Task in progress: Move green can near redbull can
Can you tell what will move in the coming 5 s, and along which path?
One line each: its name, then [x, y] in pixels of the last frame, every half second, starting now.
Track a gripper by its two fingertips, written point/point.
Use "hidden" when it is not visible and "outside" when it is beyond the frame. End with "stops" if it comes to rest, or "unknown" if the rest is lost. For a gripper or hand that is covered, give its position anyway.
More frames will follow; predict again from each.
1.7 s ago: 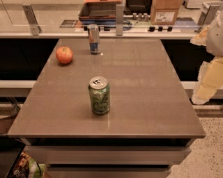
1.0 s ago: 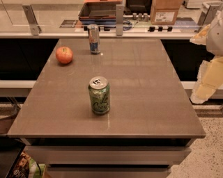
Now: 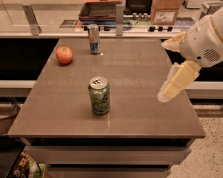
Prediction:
robot gripper: [161, 99]/[162, 44] [139, 102]/[147, 50] [127, 104]/[138, 52] [118, 104]/[132, 52] [112, 108]/[126, 57] [107, 112]/[123, 64] [102, 113]/[120, 66] [97, 112]/[116, 67] [93, 109]/[110, 69] [90, 101]/[103, 74] [90, 96]/[100, 76]

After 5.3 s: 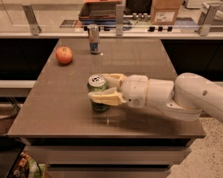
green LaCroix can: [99, 93] [97, 93] [102, 84] [109, 72] [116, 57] [120, 45] [120, 38] [115, 40] [111, 42] [110, 45] [109, 47]
robot gripper: [89, 95]/[99, 76] [88, 95]/[98, 76] [93, 86]/[103, 68] [100, 71]/[110, 57] [107, 55]/[117, 43] [112, 42]/[122, 32] [112, 35]/[121, 26] [108, 37]/[116, 29] [103, 40]/[112, 32] [102, 42]/[111, 34] [101, 44]/[110, 36]

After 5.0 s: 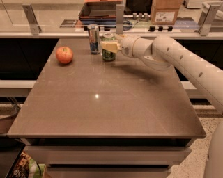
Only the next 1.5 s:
robot gripper: [101, 44]/[110, 36] [100, 44]/[109, 36] [99, 44]/[109, 36] [96, 47]/[110, 34]

